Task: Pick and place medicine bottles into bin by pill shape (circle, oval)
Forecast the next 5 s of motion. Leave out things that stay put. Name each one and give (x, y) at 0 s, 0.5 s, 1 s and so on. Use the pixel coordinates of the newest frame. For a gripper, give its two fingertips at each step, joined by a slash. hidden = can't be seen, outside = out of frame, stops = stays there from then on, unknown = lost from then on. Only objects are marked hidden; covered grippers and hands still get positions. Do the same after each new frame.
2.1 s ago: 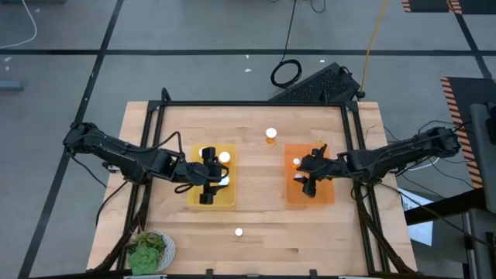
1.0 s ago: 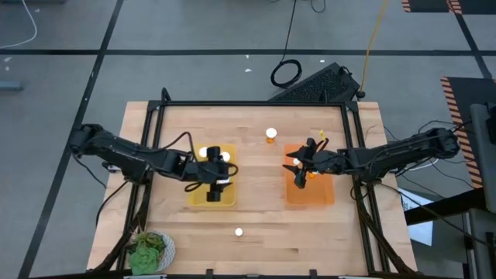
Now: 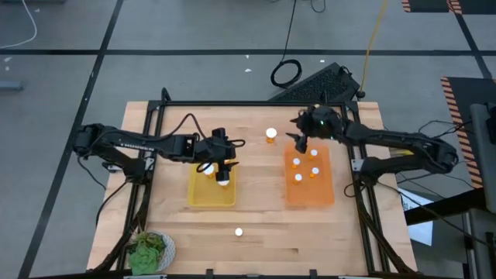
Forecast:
large amber pill bottle with white cap: (270, 136) (270, 136) (270, 136) (270, 135) (268, 134) (267, 136) (268, 149) (268, 156) (268, 155) (267, 153) (267, 150)
robot's left gripper: (237, 147)/(238, 162) (238, 149)/(238, 163) (238, 151)/(238, 165) (239, 150)/(240, 165) (240, 150)/(240, 165) (246, 143)/(248, 157) (259, 147)/(261, 163) (266, 151)/(268, 166) (267, 153)/(268, 164) stops
robot's right gripper: (286, 133)/(290, 121) (274, 132)/(276, 120) (270, 138)/(272, 125) (270, 139)/(272, 128) (268, 136)/(270, 128) (265, 136)/(267, 127) (268, 155)/(269, 145) (269, 161)/(270, 150) (269, 161)/(270, 150) (271, 162)/(272, 147) (278, 165)/(279, 147)

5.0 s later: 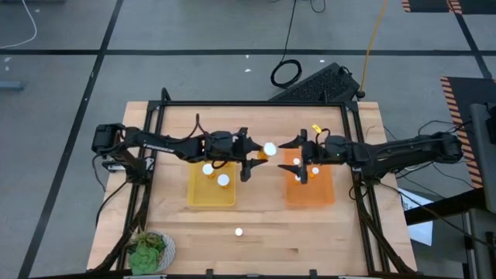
large amber pill bottle with white cap: (267, 150) (268, 152) (269, 153) (269, 154) (269, 156) (268, 157) (267, 156) (264, 155) (263, 157) (263, 161) (263, 161)
robot's left gripper: (266, 151)/(267, 161) (270, 151)/(271, 162) (270, 151)/(271, 162) (270, 152)/(271, 163) (270, 153)/(271, 164) (269, 153)/(270, 169) (250, 148)/(251, 165) (233, 126)/(241, 141) (244, 147)/(246, 165) (256, 150)/(257, 171) (263, 152)/(264, 173)
robot's right gripper: (278, 165)/(279, 147) (273, 166)/(273, 148) (267, 167)/(266, 150) (264, 166)/(263, 152) (264, 164)/(263, 153) (264, 165)/(263, 155) (262, 163)/(262, 153) (260, 161)/(261, 151) (260, 163)/(262, 153) (260, 167)/(261, 158) (260, 167)/(261, 158)

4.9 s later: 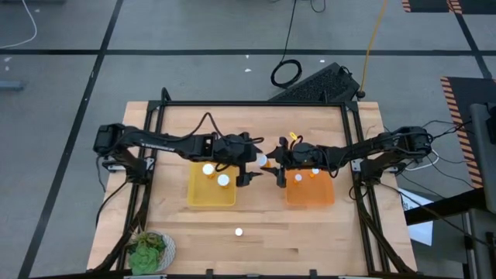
large amber pill bottle with white cap: (263, 161) (263, 161) (263, 163) (263, 164) (263, 164) (261, 163) (260, 163) (245, 164) (230, 166) (221, 178) hidden
robot's left gripper: (262, 152)/(262, 173) (264, 154)/(264, 174) (263, 157)/(262, 172) (263, 157)/(263, 171) (263, 158)/(263, 170) (263, 158)/(262, 170) (262, 157)/(262, 170) (253, 154)/(253, 167) (230, 156)/(232, 169) (219, 169)/(221, 182) (209, 176)/(211, 188)
robot's right gripper: (260, 167)/(261, 158) (260, 167)/(261, 158) (260, 169)/(260, 160) (260, 170)/(260, 160) (260, 170)/(260, 160) (260, 170)/(260, 160) (260, 173)/(261, 158) (269, 173)/(269, 157) stops

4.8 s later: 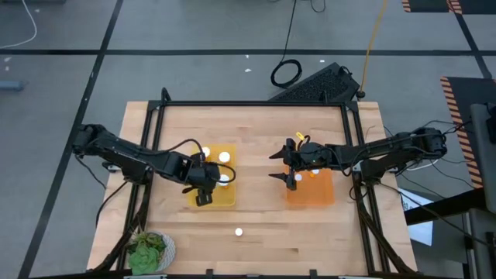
robot's left gripper: (212, 174)/(214, 187) (205, 178)/(207, 189) (204, 179)/(206, 190) (204, 181)/(205, 193) (203, 181)/(205, 193) (203, 181)/(205, 193) (203, 182)/(204, 194) (203, 180)/(205, 195) (208, 170)/(210, 188) (208, 166)/(211, 185) (212, 176)/(214, 195)
robot's right gripper: (268, 174)/(269, 158) (268, 174)/(269, 158) (268, 174)/(269, 158) (268, 174)/(269, 158) (268, 174)/(269, 158) (268, 174)/(269, 158) (268, 174)/(269, 158) (269, 176)/(269, 160) (268, 176)/(268, 160) (262, 191)/(263, 174) (243, 221)/(243, 202)

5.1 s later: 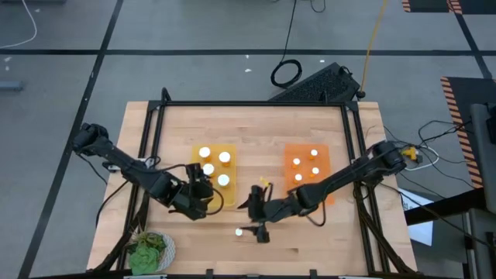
small amber pill bottle with white cap: (239, 232) (239, 232) (239, 232) (239, 232) (239, 232) (239, 231) (243, 227) (260, 207) (281, 193) (302, 184) (308, 183)
robot's right gripper: (240, 226)/(239, 208) (237, 238)/(235, 223) (236, 239)/(234, 224) (239, 238)/(237, 225) (237, 236)/(236, 227) (237, 235)/(236, 228) (242, 231)/(241, 224) (258, 212)/(257, 205) (277, 198)/(277, 191) (299, 187)/(299, 181) (306, 186)/(307, 180)

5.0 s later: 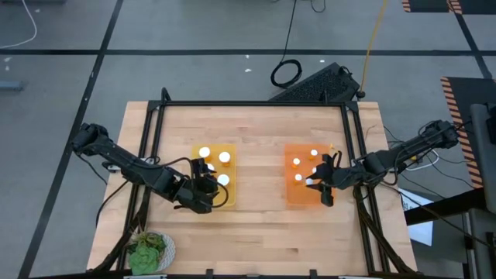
robot's left gripper: (216, 172)/(219, 192) (216, 173)/(219, 192) (218, 172)/(220, 191) (218, 172)/(220, 191) (219, 172)/(221, 191) (223, 155)/(227, 174) (227, 153)/(230, 166) (221, 147)/(224, 154) (225, 156)/(225, 156) (223, 163)/(223, 163) (214, 162)/(214, 162)
robot's right gripper: (306, 186)/(307, 180) (310, 188)/(311, 182) (310, 191)/(310, 185) (310, 193)/(311, 184) (308, 188)/(309, 179) (304, 173)/(305, 165) (304, 157)/(304, 157) (303, 154)/(303, 154) (302, 156)/(302, 156) (302, 159)/(302, 159) (303, 163)/(303, 163)

